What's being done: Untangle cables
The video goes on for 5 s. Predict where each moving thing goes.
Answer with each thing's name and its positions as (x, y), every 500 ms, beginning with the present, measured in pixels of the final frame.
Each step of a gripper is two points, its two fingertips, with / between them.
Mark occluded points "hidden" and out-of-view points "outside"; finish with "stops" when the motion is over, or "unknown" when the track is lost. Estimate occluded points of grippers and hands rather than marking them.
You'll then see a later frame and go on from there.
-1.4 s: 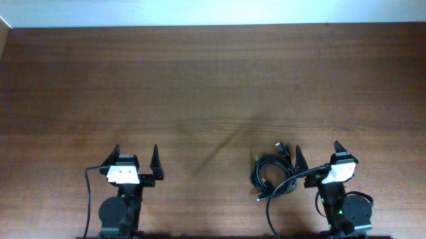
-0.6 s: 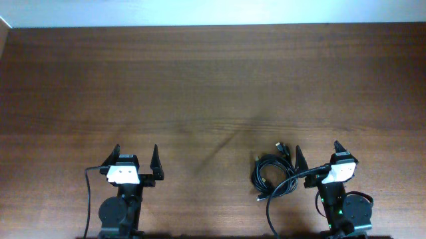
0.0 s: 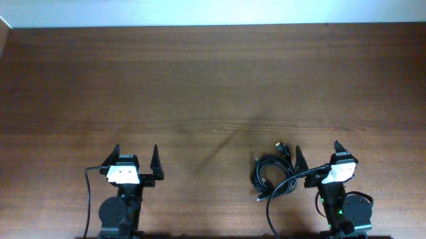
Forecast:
black cable bundle: (274, 174) (274, 174) (274, 174) (274, 174) (274, 174) (274, 174) (274, 174) (274, 174) (274, 174) (269, 168) (261, 159)
robot's left gripper: (120, 145)/(155, 145) (123, 144)/(158, 146) (140, 142)/(174, 154) (187, 123)/(212, 150) (225, 140)/(242, 163) (246, 116)/(260, 144) (266, 151)/(271, 182) (270, 151)/(274, 180) (274, 152)/(277, 171) (275, 155)/(278, 169) (261, 151)/(261, 152)

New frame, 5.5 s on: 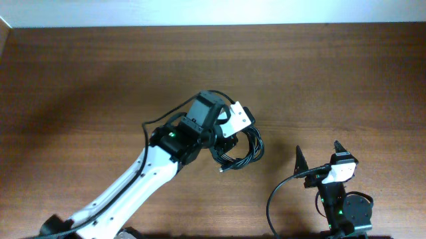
black cable bundle: (239, 145) (237, 140) (235, 134) (240, 136) (245, 129) (254, 122) (262, 122) (263, 125) (256, 124) (256, 118) (259, 123)
robot's left gripper: (235, 130)/(235, 131) (242, 134)/(242, 135) (228, 116)/(228, 118) (235, 119)/(236, 121) (239, 113)/(240, 115) (230, 101)/(232, 101) (242, 113)/(244, 114) (247, 116)/(248, 116) (234, 130)/(236, 129) (239, 108)/(240, 107) (238, 116)/(239, 116)
robot's right gripper: (298, 146)/(333, 142) (293, 148)/(327, 140) (282, 156)/(304, 141) (269, 144)/(288, 138) (266, 145)/(284, 134) (263, 152)/(278, 136) (267, 147)/(275, 137) (271, 142)/(271, 142) (272, 138)/(273, 138) (276, 137)/(280, 137) (271, 139)/(281, 134)

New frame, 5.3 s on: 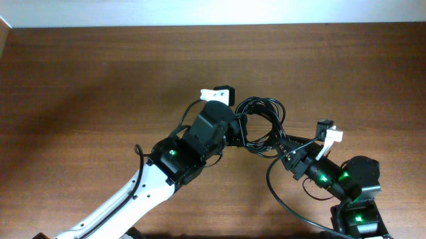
black cable bundle: (261, 125) (261, 124) (260, 122) (260, 120) (251, 122) (239, 114) (241, 122) (249, 140) (257, 157) (260, 158) (260, 147)
robot's left gripper: (243, 118)/(245, 118) (233, 118)/(235, 117) (223, 113)/(224, 112) (242, 109)/(244, 109) (227, 113)/(229, 113) (208, 116)/(209, 115) (237, 112)/(239, 112) (246, 118)/(247, 120) (254, 139)/(254, 141) (245, 141)/(246, 143) (249, 125)/(250, 126)
robot's right gripper: (273, 138)/(278, 136) (276, 137)/(276, 137) (279, 140)/(279, 140) (273, 138)/(282, 136) (276, 138)/(276, 138) (272, 139)/(280, 137) (272, 139)/(280, 135) (271, 140)/(281, 135) (277, 138)/(288, 137) (277, 137)/(289, 137) (270, 141)/(281, 135)

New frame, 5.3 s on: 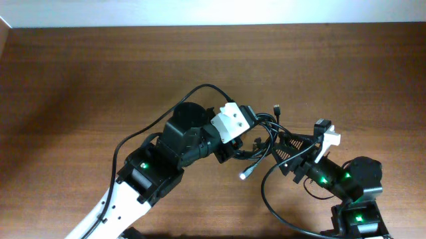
black cable bundle: (260, 140) (259, 140) (248, 139) (264, 157) (268, 135) (265, 138) (263, 145) (256, 132) (249, 118) (257, 135) (263, 159)
robot's left gripper: (250, 121)/(251, 123) (250, 120)/(251, 122) (238, 121)/(239, 122) (258, 140)/(259, 146) (205, 117)/(237, 132) (226, 118)/(248, 142) (252, 124)/(256, 135) (256, 125)/(256, 127) (228, 87)/(230, 89) (223, 89)/(225, 90) (263, 148)/(263, 151)
robot's right gripper: (268, 143)/(278, 134) (265, 150)/(273, 137) (266, 150)/(278, 136) (268, 149)/(268, 149) (279, 131)/(279, 131) (278, 130)/(278, 129) (270, 141)/(270, 140) (264, 154)/(277, 127) (277, 140)/(287, 127) (291, 143)/(315, 147) (300, 155)/(335, 146)

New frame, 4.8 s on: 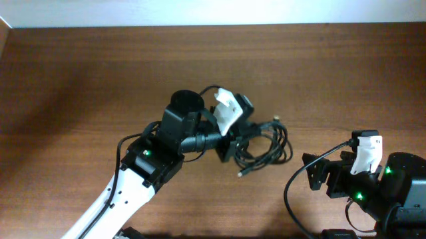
black cable bundle: (262, 146) (263, 179) (270, 183) (268, 178) (268, 177) (271, 157) (275, 121) (264, 117) (253, 114) (236, 116) (245, 137)
robot's left gripper: (257, 128)/(259, 130) (266, 159)/(266, 163) (276, 172)/(275, 175) (266, 143)/(266, 146) (270, 168)/(269, 171) (254, 111)/(256, 112) (250, 103)/(252, 102) (270, 109)/(272, 108) (236, 95)/(237, 95) (202, 86)/(204, 86) (234, 119)/(236, 120)
robot's right gripper: (304, 156)/(339, 153) (285, 175)/(312, 150) (298, 150)/(332, 141) (280, 167)/(303, 148) (281, 132)/(307, 122) (296, 148)/(329, 141) (290, 148)/(318, 143) (302, 141)/(335, 145) (310, 143)/(345, 149) (315, 144)/(351, 152) (297, 122)/(327, 121)

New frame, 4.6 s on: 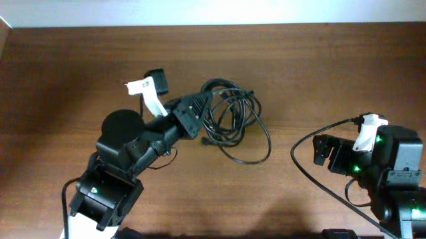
black cable bundle: (232, 117) (248, 141) (253, 136) (258, 136) (264, 136) (284, 136) (257, 125) (258, 131) (269, 142) (280, 153) (289, 147)
robot's left gripper: (207, 92)/(208, 92) (237, 116)/(238, 118) (246, 114)/(247, 115) (271, 118)/(273, 119) (260, 110)/(261, 111) (283, 116)/(284, 118) (210, 101)/(211, 101) (202, 98)/(203, 98) (246, 115)/(247, 116) (269, 123)/(270, 124) (278, 125)/(289, 136)
robot's right gripper: (315, 140)/(350, 147) (288, 125)/(315, 122) (288, 126)/(315, 126) (284, 129)/(309, 127) (294, 138)/(323, 135) (298, 138)/(331, 136) (311, 136)/(346, 141) (294, 138)/(325, 135) (284, 146)/(311, 133) (284, 145)/(310, 132) (297, 137)/(298, 136)

